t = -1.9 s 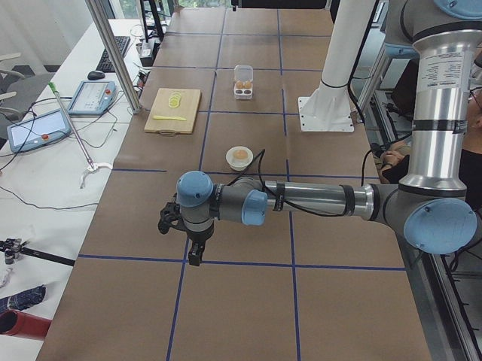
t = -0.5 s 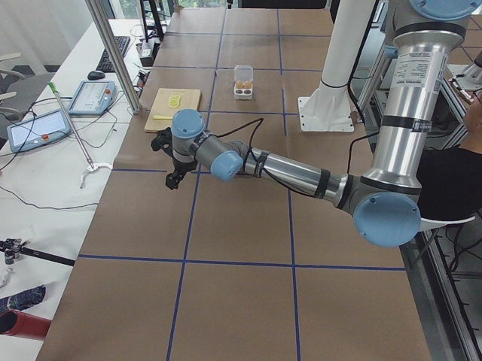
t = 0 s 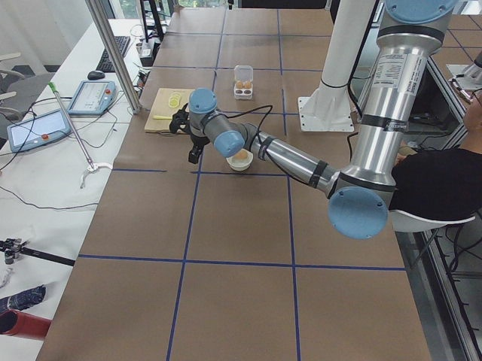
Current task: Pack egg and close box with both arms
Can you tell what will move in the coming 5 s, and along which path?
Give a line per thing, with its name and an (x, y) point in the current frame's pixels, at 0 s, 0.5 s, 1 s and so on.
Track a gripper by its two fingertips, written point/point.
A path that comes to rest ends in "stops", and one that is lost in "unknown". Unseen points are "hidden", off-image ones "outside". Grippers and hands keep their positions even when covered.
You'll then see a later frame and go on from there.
robot's left gripper: (196, 163)/(206, 145) (222, 157)/(224, 139) (239, 160)/(238, 144) (240, 159)/(239, 146) (238, 160)/(237, 147) (239, 162)/(238, 149) (243, 163)/(242, 150) (243, 165)/(242, 153) (243, 165)/(242, 154) (243, 164)/(242, 155) (241, 159)/(240, 151)

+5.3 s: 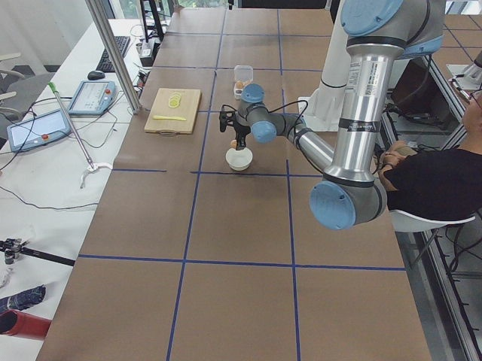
brown egg: (235, 144) (235, 123) (235, 102) (236, 80) hidden hidden hidden hidden hidden hidden hidden
robot's left gripper: (238, 150)/(237, 141) (230, 112)/(230, 103) (239, 92)/(240, 83) (238, 88)/(240, 80) (239, 88)/(241, 80) (235, 90)/(238, 75) (225, 95)/(229, 80) (208, 103)/(214, 88) (191, 114)/(199, 98) (183, 132)/(194, 117) (182, 155)/(192, 138)
robot's right gripper: (232, 11)/(233, 6) (231, 10)/(233, 6) (231, 10)/(233, 6) (232, 10)/(233, 6) (232, 10)/(233, 6) (230, 9)/(232, 5) (228, 21)/(231, 16) (233, 50)/(236, 48) (248, 68)/(248, 68) (248, 83)/(248, 83) (239, 80)/(240, 79)

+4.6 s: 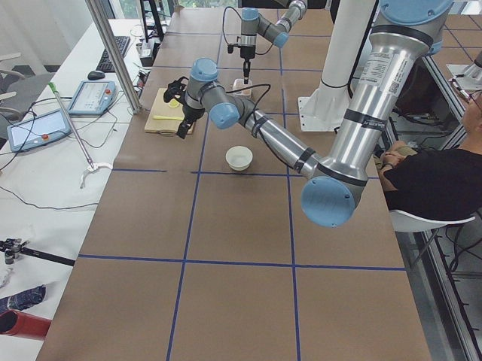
robot's left gripper: (183, 137)/(194, 122) (180, 163)/(191, 147) (168, 196)/(182, 177) (166, 224)/(183, 203) (182, 262)/(198, 238) (185, 273)/(199, 248) (193, 264)/(204, 239) stops
robot's right gripper: (247, 85)/(247, 85) (233, 74)/(234, 72) (222, 40)/(222, 35) (228, 13)/(227, 7) (235, 8)/(235, 2) (240, 10)/(240, 4) stops

